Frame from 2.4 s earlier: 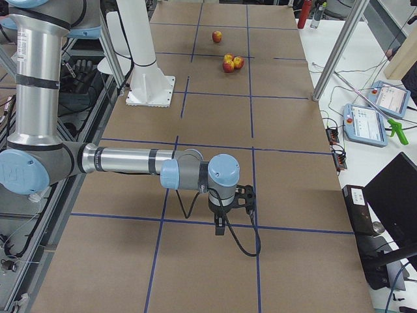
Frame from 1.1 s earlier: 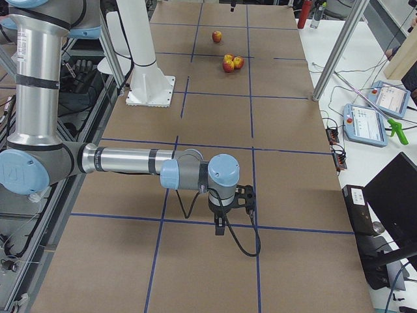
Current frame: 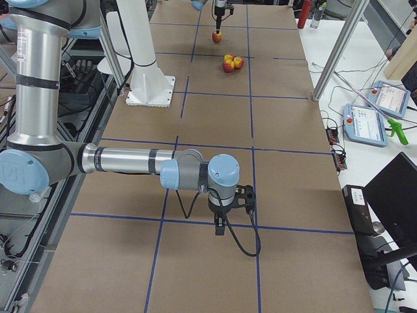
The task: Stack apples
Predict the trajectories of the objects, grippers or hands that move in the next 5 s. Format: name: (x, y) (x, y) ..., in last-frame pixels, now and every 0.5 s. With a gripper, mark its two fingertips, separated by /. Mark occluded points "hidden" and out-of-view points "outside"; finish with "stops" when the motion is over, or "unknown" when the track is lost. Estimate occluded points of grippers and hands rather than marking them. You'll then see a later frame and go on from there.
red-yellow apple: (217, 37) (217, 37) (217, 37) (220, 39) (227, 42) (230, 50) (230, 53) stops
right gripper: (218, 34)/(218, 29) (217, 36)/(218, 32) (217, 39)/(217, 35) (220, 42)/(221, 38) (228, 46)/(229, 42) (231, 54)/(231, 49) (232, 58)/(232, 53) (232, 59)/(232, 54) (233, 57)/(233, 51) (234, 51)/(235, 45) (236, 45)/(236, 40)

